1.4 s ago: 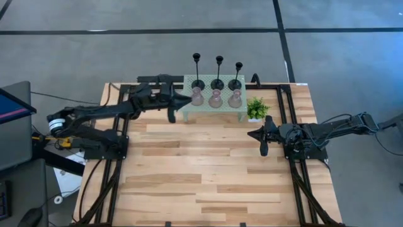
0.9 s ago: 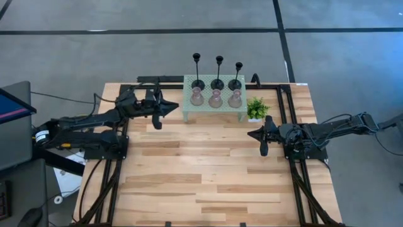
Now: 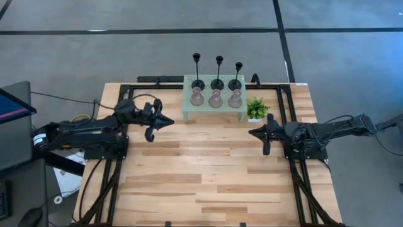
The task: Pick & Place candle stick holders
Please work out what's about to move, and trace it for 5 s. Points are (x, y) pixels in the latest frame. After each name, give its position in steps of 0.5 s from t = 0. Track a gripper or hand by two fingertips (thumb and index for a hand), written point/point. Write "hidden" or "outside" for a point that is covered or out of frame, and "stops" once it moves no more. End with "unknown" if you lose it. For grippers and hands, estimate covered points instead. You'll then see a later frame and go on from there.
robot's left gripper: (174, 121)/(174, 121) (164, 132)/(164, 132) (163, 133)/(163, 133) (162, 132)/(161, 132) (162, 133)/(161, 134) (162, 133)/(161, 134) (162, 133)/(161, 134) (162, 133)/(161, 134) (156, 138)/(155, 138) (162, 130)/(162, 130) (162, 133)/(161, 134)
robot's right gripper: (248, 132)/(248, 132) (253, 132)/(253, 132) (257, 132)/(257, 132) (258, 135)/(258, 135) (260, 133)/(260, 133) (259, 135)/(259, 135) (254, 139)/(254, 139) stops

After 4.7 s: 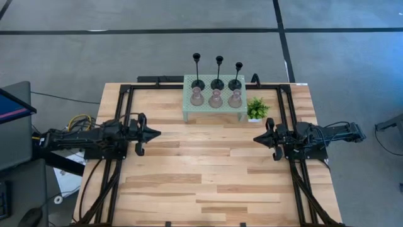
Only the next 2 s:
human hand: outside outside (4, 226)/(14, 214) (13, 225)/(27, 212) (16, 224)/(30, 212)

